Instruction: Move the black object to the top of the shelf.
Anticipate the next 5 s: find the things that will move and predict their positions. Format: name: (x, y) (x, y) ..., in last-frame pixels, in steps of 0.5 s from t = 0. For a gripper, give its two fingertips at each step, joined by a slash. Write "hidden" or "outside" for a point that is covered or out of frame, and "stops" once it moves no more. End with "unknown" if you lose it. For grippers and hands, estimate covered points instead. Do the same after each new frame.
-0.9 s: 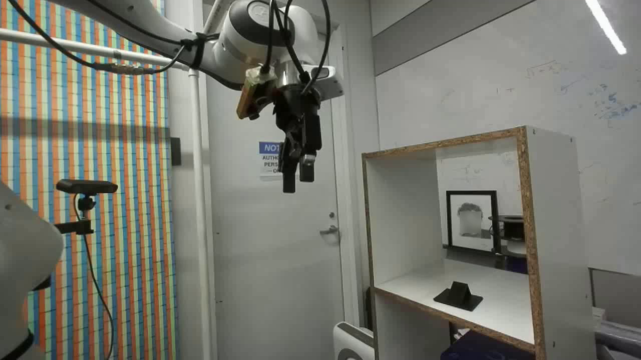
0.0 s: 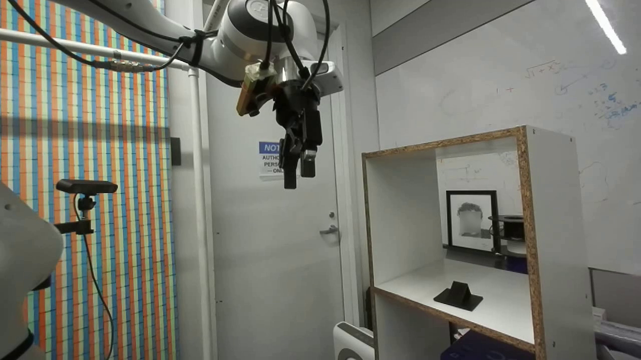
gripper: (310, 176)/(292, 188) (325, 180)/(303, 192) (380, 221)/(347, 228) (410, 282)/(370, 274) (445, 303)/(398, 287) (443, 309)/(397, 292) (435, 284)/(395, 271) (444, 298)/(403, 282) (469, 311)/(424, 295) (488, 304)/(440, 289) (486, 291)/(442, 278)

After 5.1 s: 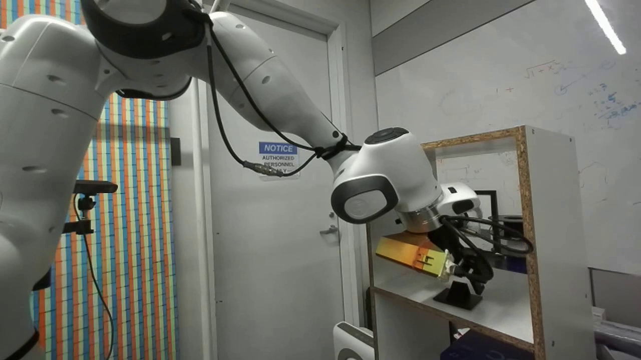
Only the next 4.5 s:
black plastic stand: (458, 297) (453, 295) (435, 300) (423, 268) (419, 190) (414, 112) (440, 115) (467, 134) stops
gripper: (481, 291)/(444, 279) (467, 292)/(453, 287) (455, 300)/(442, 293) (429, 287)/(417, 280) (425, 213)/(413, 211) (428, 100)/(417, 103) (471, 99)/(459, 100) (490, 106)/(464, 108) (426, 112)/(400, 115) (369, 177)/(345, 171)

